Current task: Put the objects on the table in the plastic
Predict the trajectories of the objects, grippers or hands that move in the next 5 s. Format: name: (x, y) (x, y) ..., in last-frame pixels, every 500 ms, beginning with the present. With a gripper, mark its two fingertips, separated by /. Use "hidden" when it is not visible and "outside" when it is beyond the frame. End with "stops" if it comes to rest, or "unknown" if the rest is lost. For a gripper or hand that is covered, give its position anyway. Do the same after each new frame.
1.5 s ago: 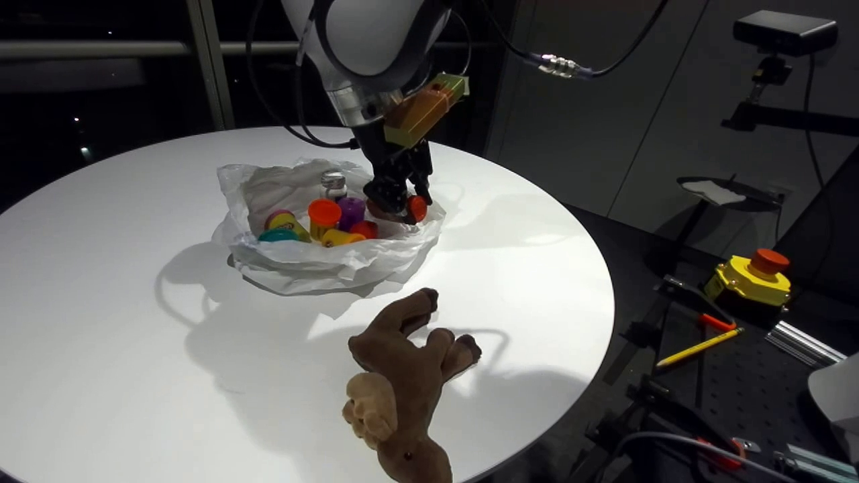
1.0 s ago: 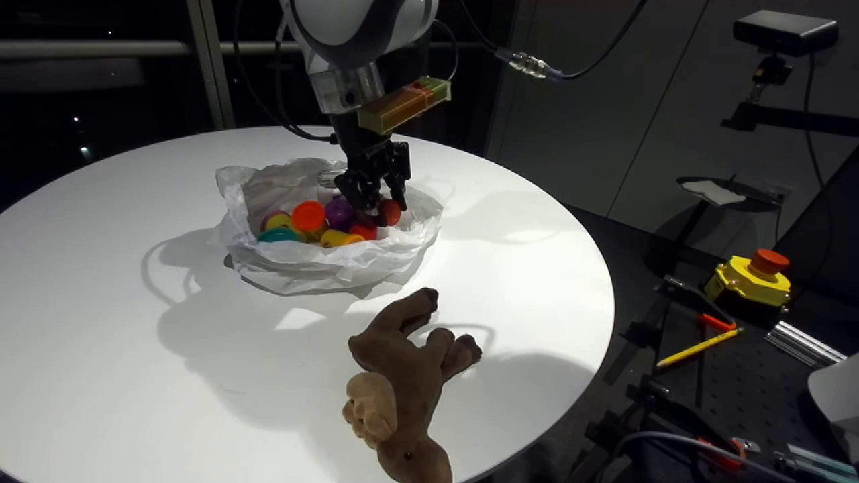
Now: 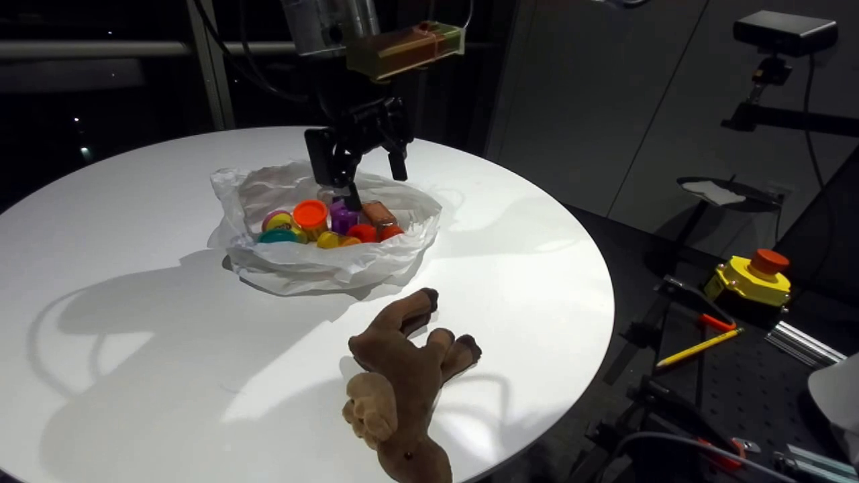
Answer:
brown plush moose: (407, 384) (407, 384) (407, 384) (416, 383) (428, 381) (444, 376) (452, 371) (448, 360) (443, 342) stops
gripper: (400, 179)/(359, 208) (428, 249)/(389, 286) (434, 302)/(395, 343) (434, 301)/(401, 346) (435, 287)/(425, 346) (432, 271)/(432, 336) (434, 270)/(442, 335) (418, 260)/(429, 322) (413, 263)/(425, 315) (418, 282)/(423, 299) (430, 280)/(432, 291)

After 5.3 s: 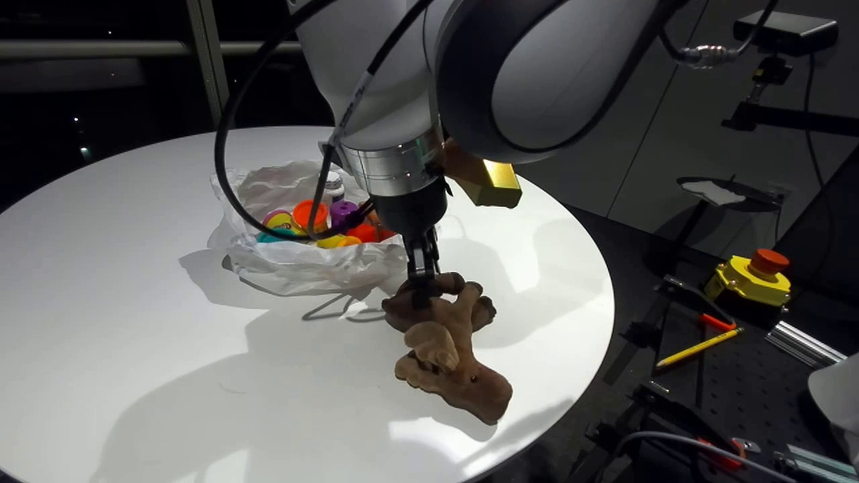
brown plush moose: (446, 343) (438, 340) (430, 337) (424, 335) (424, 335) (425, 336) (422, 327) (414, 303) (401, 278) (376, 247) (350, 216)
gripper: (432, 276)/(433, 285) (402, 218)/(400, 225) (400, 186)/(397, 192) (433, 265)/(421, 280) (443, 291)/(400, 331) (441, 332)/(401, 378) (434, 337)/(417, 362) (427, 322)/(422, 328) (417, 242)/(409, 247) (397, 164)/(390, 169) (379, 172)/(375, 178)

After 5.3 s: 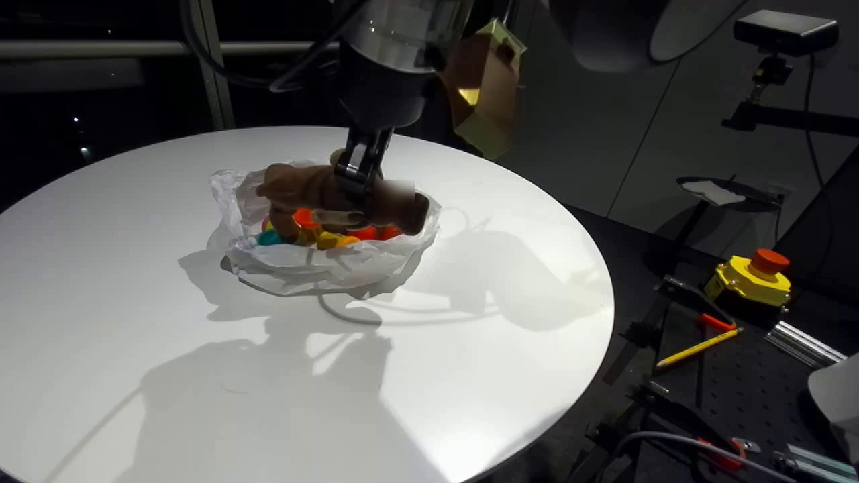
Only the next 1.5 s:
brown plush moose: (337, 200) (313, 203) (323, 210) (334, 213)
gripper: (357, 186)/(354, 193) (322, 187)/(321, 195) (360, 215)/(361, 223) (352, 195)/(355, 227)

